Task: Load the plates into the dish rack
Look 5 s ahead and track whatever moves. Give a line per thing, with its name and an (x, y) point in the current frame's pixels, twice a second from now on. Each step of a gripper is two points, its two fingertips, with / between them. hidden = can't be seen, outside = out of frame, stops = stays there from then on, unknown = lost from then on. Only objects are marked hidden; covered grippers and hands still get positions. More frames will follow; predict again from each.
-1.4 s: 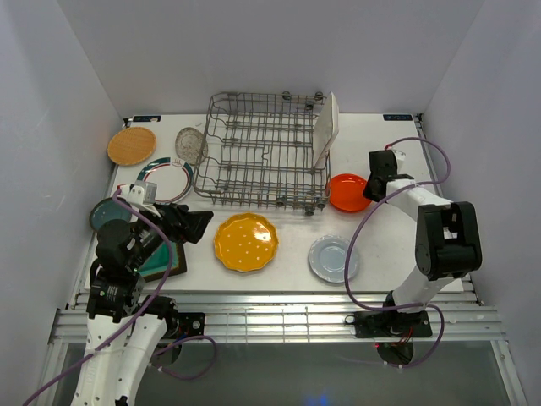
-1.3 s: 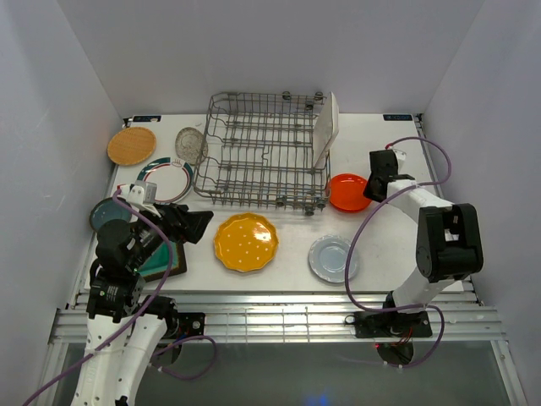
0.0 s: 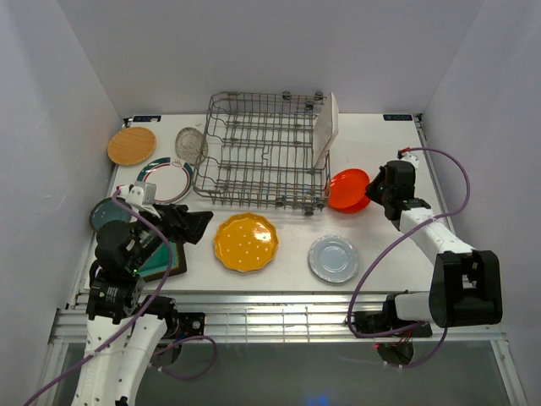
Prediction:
orange round plate: (348, 189) (351, 184) (353, 180) (357, 175) (347, 163) (324, 153) (308, 147) hidden (311, 130) (314, 132) (314, 134)
robot's right gripper: (366, 187)/(368, 188) (362, 186)/(363, 186) (372, 183)/(372, 184) (380, 178)/(380, 178) (372, 164)/(372, 165) (344, 151)/(344, 151) (325, 139)/(326, 139) (325, 137)/(325, 137) (317, 126)/(318, 126) (323, 126)/(323, 126) (322, 130)/(322, 129)

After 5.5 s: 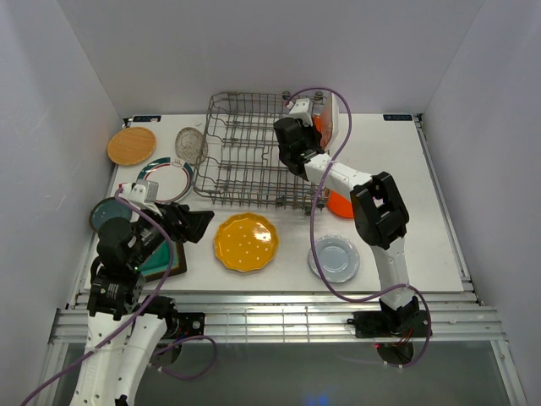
orange round plate: (314, 138) (313, 137) (312, 135) (310, 134) (305, 134) (303, 138) (302, 144) stops
robot's right gripper: (320, 135)/(320, 135) (320, 137)/(320, 137) (319, 135)/(319, 135) (318, 130)/(318, 130) (312, 130)/(312, 130) (310, 133)/(310, 133) (307, 142)/(308, 142) (301, 145)/(309, 144) (299, 148)/(314, 146) (296, 146)/(322, 145) (304, 155)/(333, 155)

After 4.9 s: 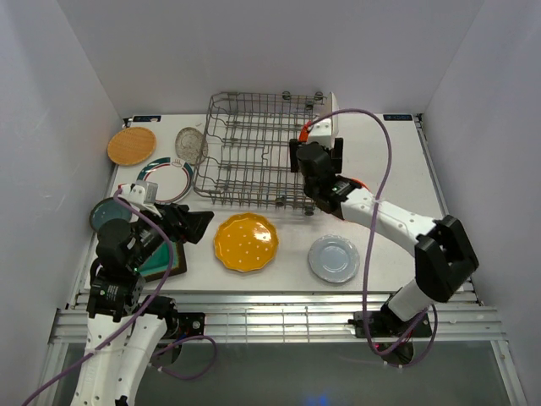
orange round plate: (349, 198) (349, 198) (349, 198) (349, 198) (349, 198) (349, 198) (349, 198) (349, 198) (349, 199) (356, 196) (368, 184)
robot's right gripper: (302, 153)/(330, 153) (332, 181)/(361, 187) (353, 210)/(371, 224) (354, 213)/(366, 227) (355, 213)/(364, 226) (355, 213)/(361, 225) (357, 211)/(361, 221) (359, 212)/(361, 218) (359, 213)/(360, 214) (364, 213)/(364, 214) (383, 206)/(383, 206)

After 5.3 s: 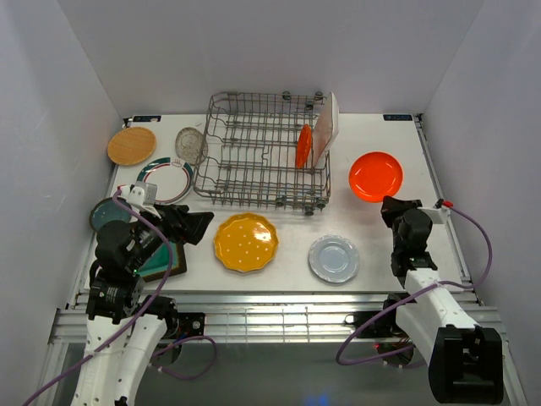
orange round plate: (375, 177) (368, 168) (335, 148) (312, 136) (300, 128) (292, 120) (291, 122) (297, 132) (296, 134) (295, 137) (294, 141)
robot's right gripper: (387, 197)/(388, 198) (382, 186)/(383, 186) (357, 162)/(357, 162) (333, 148)/(333, 148) (314, 131)/(315, 131) (310, 125)/(310, 125) (302, 129)/(302, 129) (304, 130)/(304, 130) (303, 135)/(303, 135) (302, 137)/(302, 137) (299, 143)/(300, 143)

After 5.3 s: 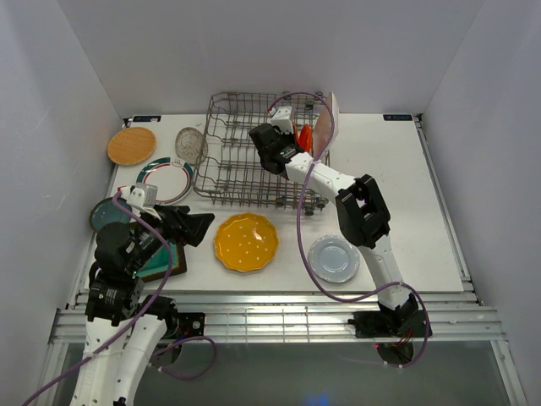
robot's right gripper: (296, 146)/(299, 146) (295, 149)/(301, 149) (296, 142)/(304, 142) (311, 166)/(323, 166) (336, 196)/(349, 198) (337, 227)/(352, 229) (337, 235)/(354, 238) (342, 249)/(357, 254) (345, 258)/(358, 264) (347, 259)/(362, 267) (349, 259)/(367, 269)

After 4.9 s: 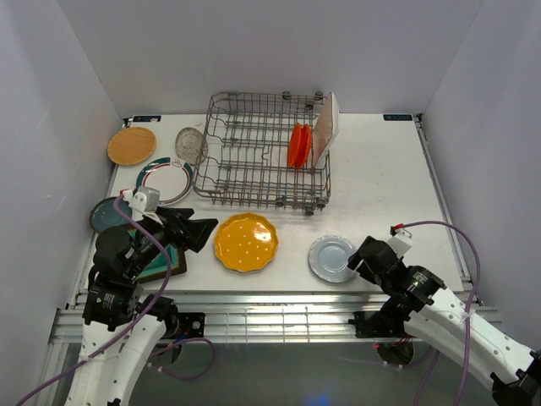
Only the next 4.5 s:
light blue plate: (334, 259) (331, 258) (325, 256) (318, 253) (314, 252) (312, 250) (314, 250) (317, 246) (316, 234) (313, 225)
robot's right gripper: (350, 259)/(368, 269) (337, 258)/(355, 268) (329, 254)/(344, 265) (326, 252)/(337, 262) (329, 257)/(333, 260) (329, 254)/(329, 255) (330, 254)/(330, 255) (334, 249)/(335, 249) (335, 238)/(336, 238) (326, 222)/(326, 222)

